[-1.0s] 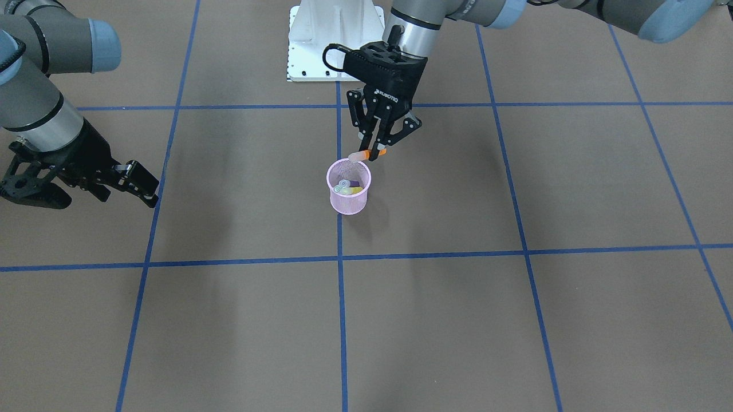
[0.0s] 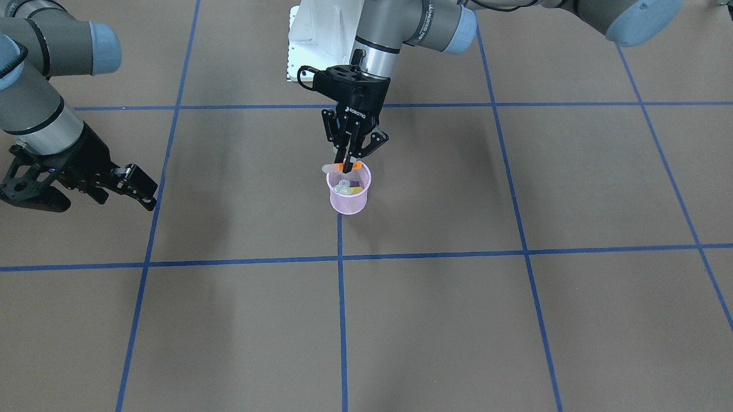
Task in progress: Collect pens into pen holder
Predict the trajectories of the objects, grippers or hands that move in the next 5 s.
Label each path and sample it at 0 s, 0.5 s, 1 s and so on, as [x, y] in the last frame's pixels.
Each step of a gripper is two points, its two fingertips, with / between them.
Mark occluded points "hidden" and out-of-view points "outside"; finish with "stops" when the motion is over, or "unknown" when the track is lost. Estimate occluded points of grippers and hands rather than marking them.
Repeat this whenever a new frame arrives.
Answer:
robot's left gripper: [346, 171]/[339, 167] [350, 174]/[336, 166] [420, 159]/[391, 145] [549, 160]/[515, 145] [685, 160]/[646, 151] outside/[723, 168] outside/[726, 162] outside outside stops
robot's right gripper: [152, 207]/[107, 201] [152, 207]/[107, 201] [133, 214]/[86, 209] [59, 232]/[6, 229] outside outside outside outside outside stops

